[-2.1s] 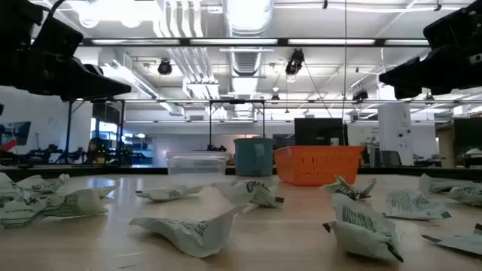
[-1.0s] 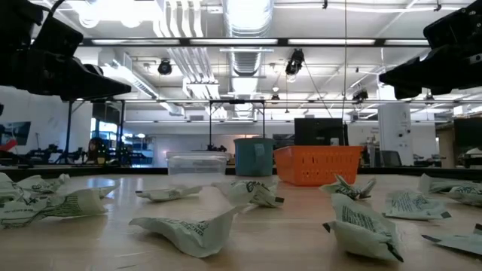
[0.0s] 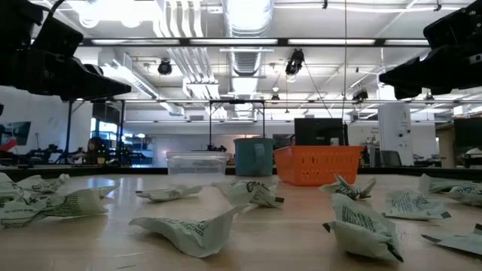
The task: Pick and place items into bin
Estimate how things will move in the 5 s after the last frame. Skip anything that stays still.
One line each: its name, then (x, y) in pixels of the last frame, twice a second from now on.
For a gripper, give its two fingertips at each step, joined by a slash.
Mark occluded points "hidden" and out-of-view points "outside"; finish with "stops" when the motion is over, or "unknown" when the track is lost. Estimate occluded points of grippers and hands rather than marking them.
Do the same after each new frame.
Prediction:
crumpled white paper wrapper: (446, 184) (446, 184) (446, 184) (446, 184) (446, 184) (446, 184) (446, 184) (446, 184) (446, 184) (445, 184) (437, 174)
robot's left gripper: (128, 99)/(124, 100) (128, 99)/(124, 100) (132, 82)/(128, 81) (134, 71)/(133, 68) (139, 60)/(138, 60) (140, 55)/(138, 51) (139, 74)/(134, 72) (137, 77)/(130, 73) stops
robot's right gripper: (384, 78)/(380, 79) (384, 72)/(379, 76) (382, 60)/(378, 65) (381, 57)/(377, 61) (392, 69)/(386, 74) (383, 62)/(377, 66) (418, 113)/(413, 114) (454, 151)/(443, 149) (461, 179)/(446, 172) (466, 199)/(456, 192) (456, 192)/(456, 192)

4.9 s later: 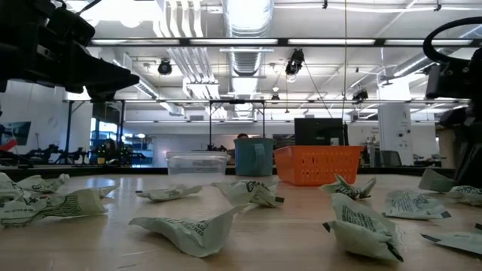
crumpled white paper wrapper: (444, 182) (408, 142) (345, 105) (319, 136) (311, 164) (311, 175) stops
crumpled white paper wrapper: (43, 184) (43, 184) (43, 184) (43, 184) (43, 184) (43, 184) (43, 184) (42, 184) (44, 184) (134, 127) (161, 145)
robot's left gripper: (137, 80)/(131, 76) (137, 80)/(131, 76) (139, 73)/(132, 68) (139, 78)/(133, 74) (134, 91)/(124, 87) (108, 142)/(98, 139) (78, 164)/(64, 163) (66, 179)/(54, 181) (61, 180)/(61, 180) (149, 115)/(149, 115) (192, 112)/(192, 112)
robot's right gripper: (462, 197)/(461, 196) (414, 145)/(414, 145) (346, 112)/(346, 112) (320, 134)/(320, 134) (316, 123)/(317, 120) (330, 89)/(326, 89) (336, 83)/(331, 84) (339, 88)/(334, 89) stops

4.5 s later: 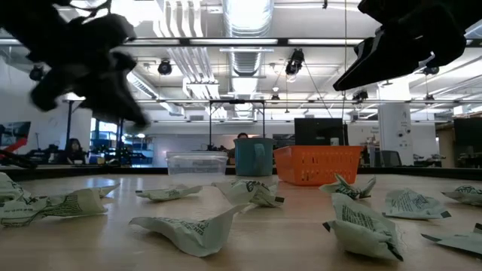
crumpled white paper wrapper: (134, 127) (161, 145) (187, 162) (203, 172) stops
crumpled white paper wrapper: (467, 196) (467, 196) (467, 196) (467, 196) (467, 196) (467, 196) (465, 195) (462, 195) (446, 172) (377, 113) (323, 104)
robot's left gripper: (149, 115)/(149, 115) (192, 112)/(192, 112) (197, 132)/(197, 135) (187, 113)/(184, 118) stops
robot's right gripper: (338, 89)/(335, 89) (338, 89)/(335, 89) (338, 89)/(335, 89) (442, 101)/(432, 104) outside/(471, 122) outside outside/(480, 182) outside/(480, 194) (466, 188)/(466, 188) (376, 102)/(376, 102) (322, 105)/(322, 105)

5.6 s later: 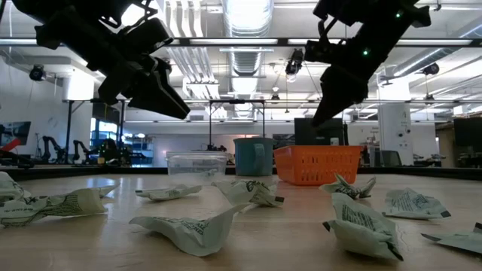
crumpled white paper wrapper: (98, 192) (98, 192) (97, 192) (95, 191) (96, 192) (91, 193) (100, 186) (112, 182) (115, 189) (115, 189) (119, 192)
robot's left gripper: (186, 110)/(183, 114) (141, 148)/(132, 149) (122, 171)/(112, 171) (120, 185)/(106, 185) (115, 186)/(100, 184) (100, 189)/(92, 188) (98, 186)/(98, 186) (150, 138)/(150, 138) (121, 154)/(117, 153) (128, 176)/(102, 177) (128, 193)/(101, 197)
robot's right gripper: (313, 127)/(314, 125) (314, 122)/(314, 119) (320, 117)/(318, 114) stops

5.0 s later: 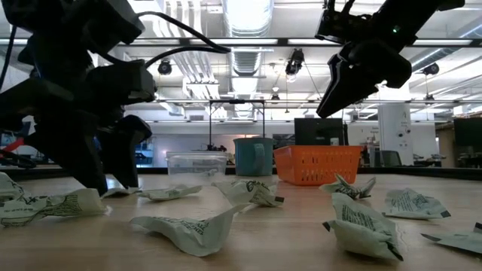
crumpled white paper wrapper: (119, 192) (118, 188) (116, 183) (148, 146) (186, 111) (195, 136) (190, 171) stops
robot's left gripper: (128, 193)/(101, 197) (119, 191)/(106, 193) (112, 181)/(108, 182) (126, 165)/(125, 165) (183, 108)/(183, 108) (198, 121)/(198, 122) (199, 121)/(198, 126) (186, 104)/(183, 107) stops
robot's right gripper: (320, 117)/(318, 115) (320, 117)/(319, 115) (320, 117)/(319, 115) (320, 117)/(319, 115) (320, 116)/(319, 115) (320, 116)/(319, 115) (328, 119)/(325, 119) (347, 113)/(342, 115) (352, 156)/(344, 155) (352, 174)/(338, 171) (346, 175)/(334, 173)

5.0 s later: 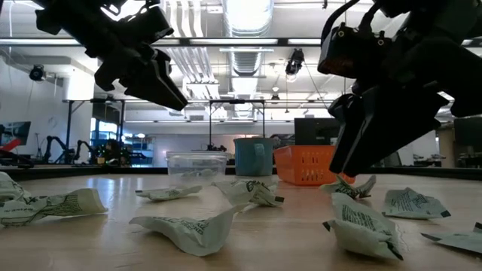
crumpled white paper wrapper: (348, 188) (348, 188) (347, 187) (343, 181) (336, 171) (328, 162) (322, 157) (322, 169) stops
robot's left gripper: (184, 103)/(180, 106) (183, 103)/(180, 106) (183, 103)/(180, 107) (183, 103)/(180, 106) (183, 103)/(180, 106) (184, 103)/(180, 106) (184, 103)/(180, 106) (183, 103)/(180, 106) (168, 114)/(160, 114) (174, 140)/(166, 135) (170, 176)/(165, 173)
robot's right gripper: (346, 175)/(334, 173) (347, 189)/(335, 185) (341, 187)/(334, 185) (328, 173)/(328, 173) (303, 126)/(303, 126) (309, 136)/(309, 136) (314, 143)/(314, 143) (314, 144)/(314, 137) (322, 93)/(320, 88) (343, 55)/(338, 54) (345, 55)/(340, 54)

